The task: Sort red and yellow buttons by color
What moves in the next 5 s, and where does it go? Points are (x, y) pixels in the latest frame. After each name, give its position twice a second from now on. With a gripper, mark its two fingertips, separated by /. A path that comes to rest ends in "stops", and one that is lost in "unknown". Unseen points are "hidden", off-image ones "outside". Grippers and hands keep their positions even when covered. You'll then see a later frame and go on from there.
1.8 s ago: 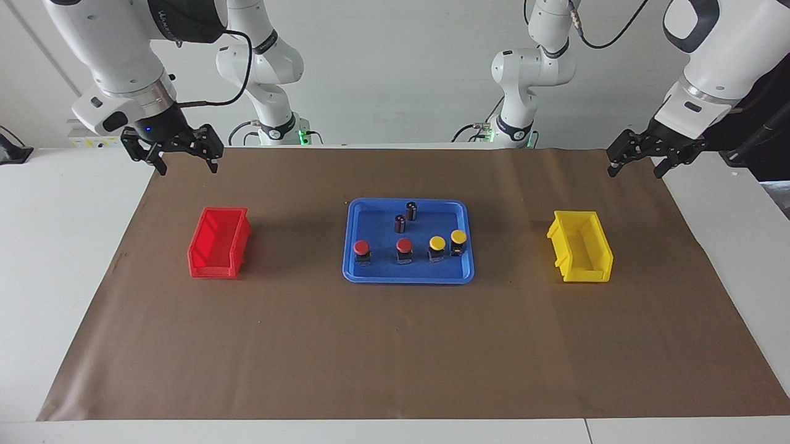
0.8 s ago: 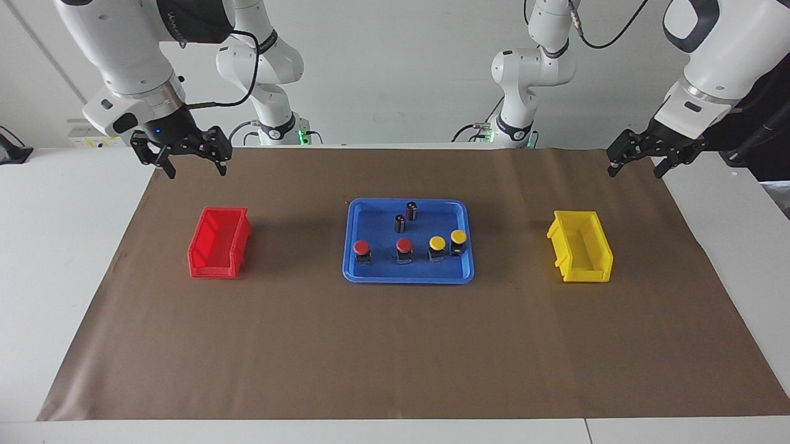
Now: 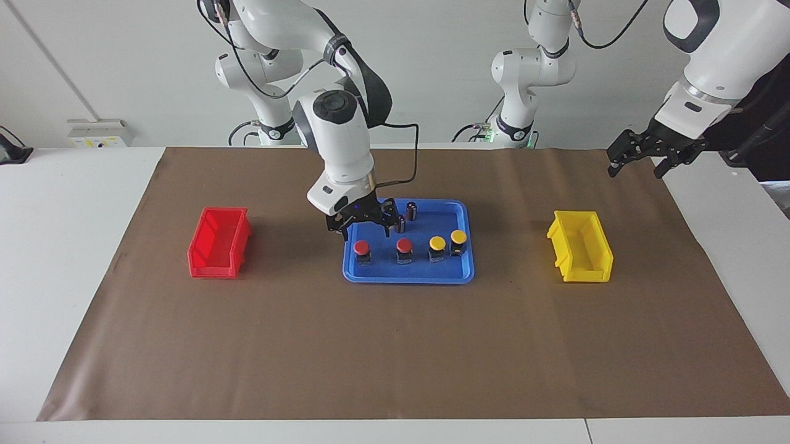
red button: (362, 252) (362, 252) (362, 252) (360, 252) (314, 238) (243, 225) (212, 227) (218, 227) (223, 229) stops
yellow button: (458, 243) (458, 243) (458, 243) (458, 243) (458, 243) (458, 243) (458, 243) (459, 241) (481, 235) (565, 226) (590, 227)
robot's left gripper: (614, 174)/(657, 175) (614, 174)/(657, 175) (613, 174)/(656, 175) (614, 174)/(656, 175) (566, 206)/(599, 203) (480, 223)/(507, 220) (445, 235)/(470, 232) (447, 240)/(467, 238) (457, 228)/(472, 226) (561, 220)/(577, 219) (596, 221)/(610, 218)
robot's right gripper: (347, 239)/(385, 236) (349, 246)/(382, 243) (346, 250)/(375, 247) (353, 252)/(368, 251) (321, 235)/(338, 234) (211, 221)/(228, 219) (200, 227)/(217, 224) (207, 226)/(223, 223) (215, 231)/(230, 228) (215, 228)/(232, 225) (200, 223)/(226, 217)

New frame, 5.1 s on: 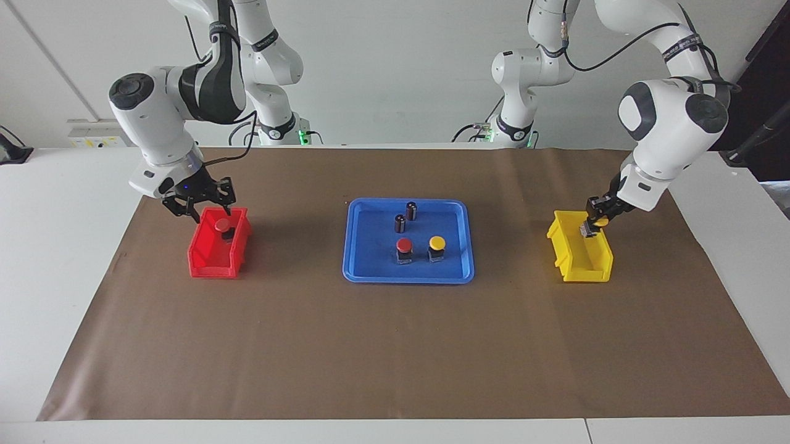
red button: (404, 250) (404, 250) (404, 250) (404, 250) (404, 251) (365, 243) (246, 221) (214, 235) (213, 243) (216, 247) (217, 251)
yellow button: (594, 227) (581, 236) stops
yellow button: (437, 249) (437, 249) (437, 249) (437, 249) (437, 249) (437, 249) (437, 249) (437, 249) (437, 249) (440, 250) (504, 249)
robot's left gripper: (592, 223)/(606, 220) (577, 233)/(590, 231) (574, 237)/(594, 234) (590, 226)/(619, 222) (621, 165)/(663, 166) (617, 175)/(660, 175) (483, 235)/(519, 232) (437, 239)/(472, 238) (425, 249)/(456, 246) (432, 251)/(446, 249) (496, 249)/(511, 246)
robot's right gripper: (200, 221)/(228, 214) (357, 221)/(387, 217) (390, 245)/(416, 244) (395, 246)/(421, 244) (395, 250)/(417, 248) (373, 246)/(389, 245) (224, 219)/(241, 214) (198, 237)/(214, 232) (204, 241)/(219, 237) (207, 246)/(222, 242) (198, 246)/(229, 238)

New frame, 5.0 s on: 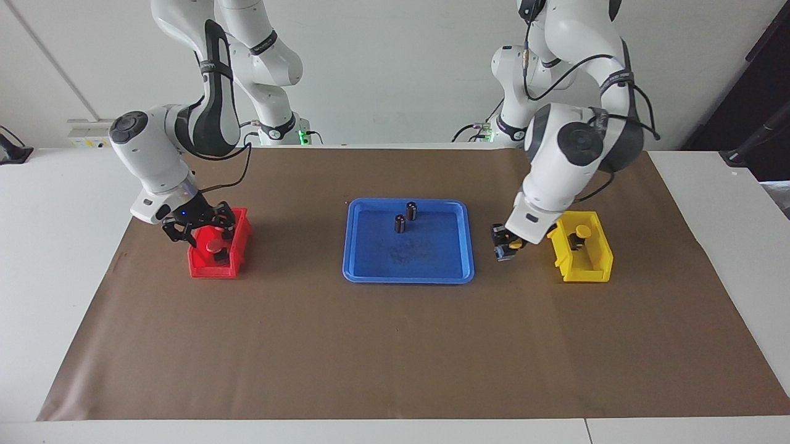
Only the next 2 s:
yellow button: (509, 249) (593, 252) (595, 253) (588, 256) (586, 260)
robot's left gripper: (505, 248)/(521, 246) (594, 252)/(611, 251) (593, 251)/(609, 251) (585, 254)/(600, 254) (582, 258)/(599, 258)
robot's right gripper: (197, 246)/(229, 237) (170, 212)/(210, 203) (142, 159)/(189, 156) (155, 160)/(204, 157) (154, 158)/(203, 155)

